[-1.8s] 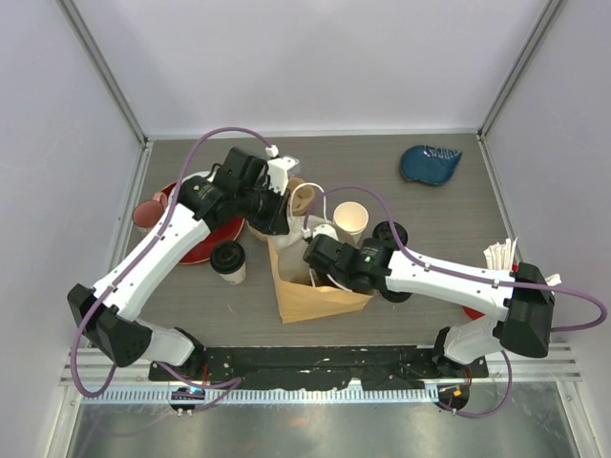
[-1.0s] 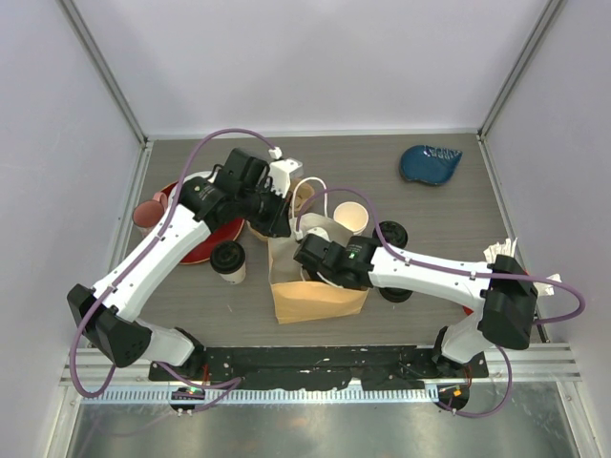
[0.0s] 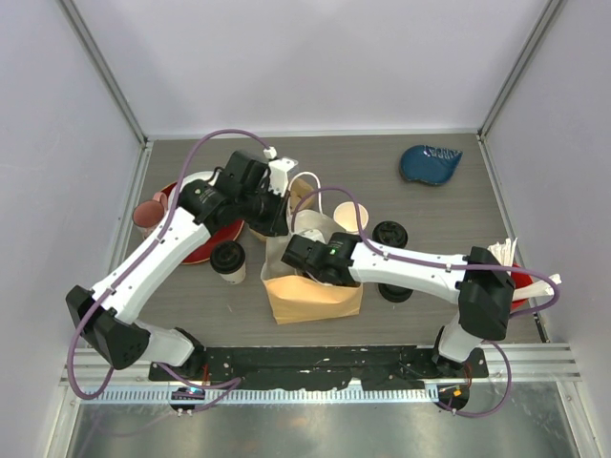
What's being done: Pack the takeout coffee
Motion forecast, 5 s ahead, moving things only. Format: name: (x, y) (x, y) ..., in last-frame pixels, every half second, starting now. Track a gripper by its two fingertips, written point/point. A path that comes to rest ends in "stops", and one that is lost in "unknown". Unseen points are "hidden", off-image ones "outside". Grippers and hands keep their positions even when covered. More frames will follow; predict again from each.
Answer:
robot's right gripper: (323, 299)/(326, 298) (326, 295)/(328, 294) (318, 295)/(332, 289) (311, 284)/(341, 272) (305, 267)/(337, 254) (306, 258)/(337, 244) (307, 249)/(339, 233) (314, 235)/(347, 219) (317, 211)/(354, 196) (394, 184)/(415, 183) (377, 232)/(390, 230)

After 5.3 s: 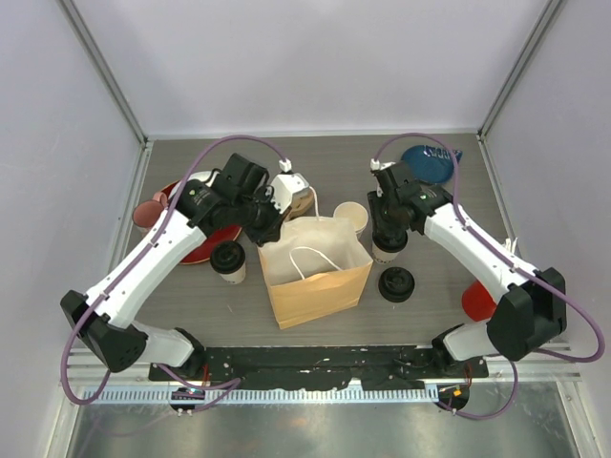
white coffee cup with black lid: (389, 242) (390, 237) (394, 228) (393, 192) (355, 211) (339, 236) (333, 257) (331, 267) (331, 272) stops
robot's left gripper: (279, 238)/(279, 238) (280, 237)/(280, 237) (279, 238)/(279, 239) (280, 238)/(280, 238) (282, 236)/(282, 236) (282, 236)/(282, 236) (283, 238)/(283, 238) (284, 240)/(284, 240) (285, 243)/(285, 243) (286, 248)/(286, 248) (279, 238)/(285, 255)
robot's right gripper: (375, 230)/(386, 228) (379, 231)/(381, 231) (385, 227)/(386, 227) (393, 186)/(393, 186) (375, 205)/(375, 205) (335, 240)/(335, 240) (331, 255)/(331, 255) (329, 273)/(329, 273) (333, 277)/(333, 277) (338, 280)/(338, 280) (338, 283)/(338, 283)

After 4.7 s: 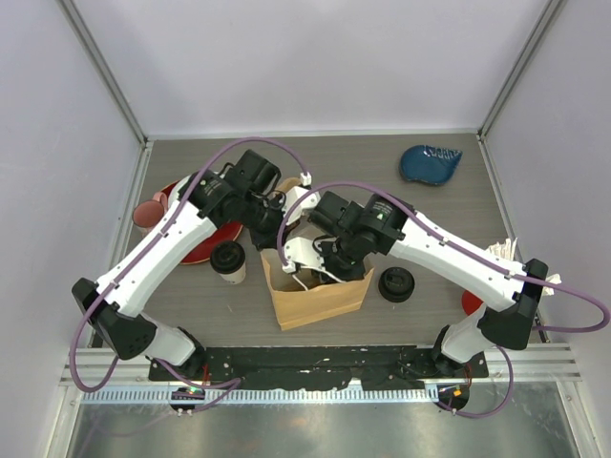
brown paper bag: (317, 272) (318, 275) (318, 276) (322, 280) (328, 285) (328, 285) (328, 285) (329, 287) stops
white coffee cup with black lid: (331, 274) (331, 276) (331, 276) (334, 278) (338, 281) (338, 281) hidden hidden hidden (341, 285) (342, 287)
cardboard cup carrier: (316, 293) (317, 296) (317, 296) (320, 298) (325, 302) hidden hidden hidden hidden (323, 305) (323, 305)
robot's left gripper: (284, 248)/(285, 248) (269, 215)/(283, 243) (249, 184)/(255, 195) (300, 236)/(301, 265) (293, 225)/(295, 260) (338, 263)/(332, 297) (332, 264)/(328, 284) (331, 278)/(331, 279) (342, 291)/(331, 320) (267, 195)/(281, 235) (270, 229)/(287, 255)

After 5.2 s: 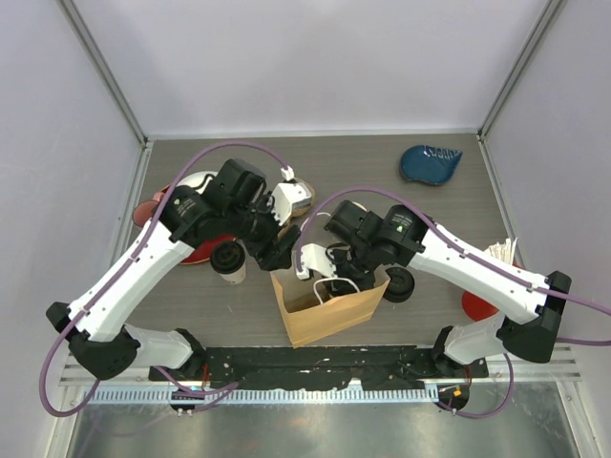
robot's left gripper: (278, 243)/(291, 264) (288, 263)/(288, 263) (290, 260)/(290, 260) (290, 259)/(290, 260) stops

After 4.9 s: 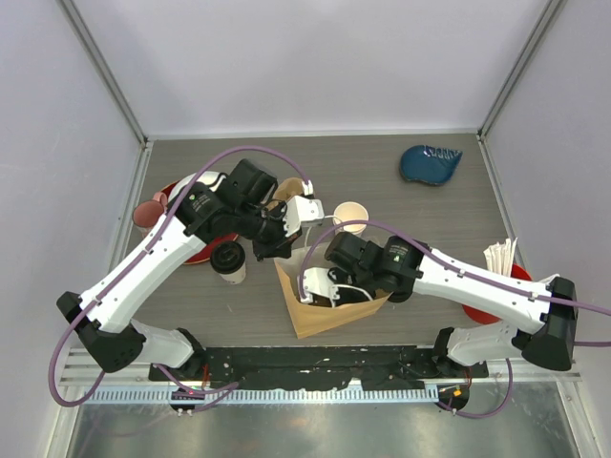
robot's left gripper: (291, 255)/(291, 255) (291, 255)/(291, 255) (289, 256)/(289, 256) (289, 255)/(289, 255) (288, 254)/(288, 254) (288, 254)/(288, 254) (288, 253)/(288, 253) (288, 251)/(288, 254) (275, 211)/(291, 248) (216, 198)/(239, 214) (226, 224)/(233, 241)
robot's right gripper: (348, 297)/(348, 297) (349, 299)/(348, 297) (352, 303)/(348, 285) (349, 300)/(344, 268) (348, 300)/(343, 266) (347, 295)/(343, 259) (337, 279)/(339, 242) (331, 253)/(344, 216) (323, 235)/(341, 198) (320, 232)/(338, 196) (321, 244)/(337, 207)

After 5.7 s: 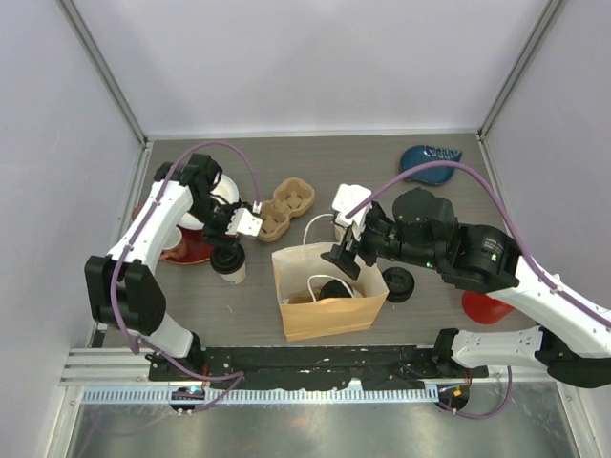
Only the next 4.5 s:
white coffee cup with black lid: (229, 261) (229, 261) (231, 262) (235, 260) (240, 245) (248, 217) (262, 233) (279, 247) (296, 259) (302, 273)
robot's left gripper: (239, 230)/(232, 249) (241, 235)/(235, 248) (240, 244)/(237, 250) (235, 250)/(235, 250) (231, 227)/(232, 228) (225, 186)/(225, 186) (245, 192)/(246, 192) (270, 229)/(270, 229) (289, 236)/(289, 237) (301, 252)/(302, 253)
robot's right gripper: (322, 254)/(337, 218) (325, 255)/(340, 219) (324, 257)/(338, 221) (325, 254)/(340, 219) (323, 241)/(344, 209) (325, 232)/(348, 201) (325, 229)/(350, 200) (332, 222)/(360, 195) (334, 223)/(362, 197) (345, 229)/(374, 204)

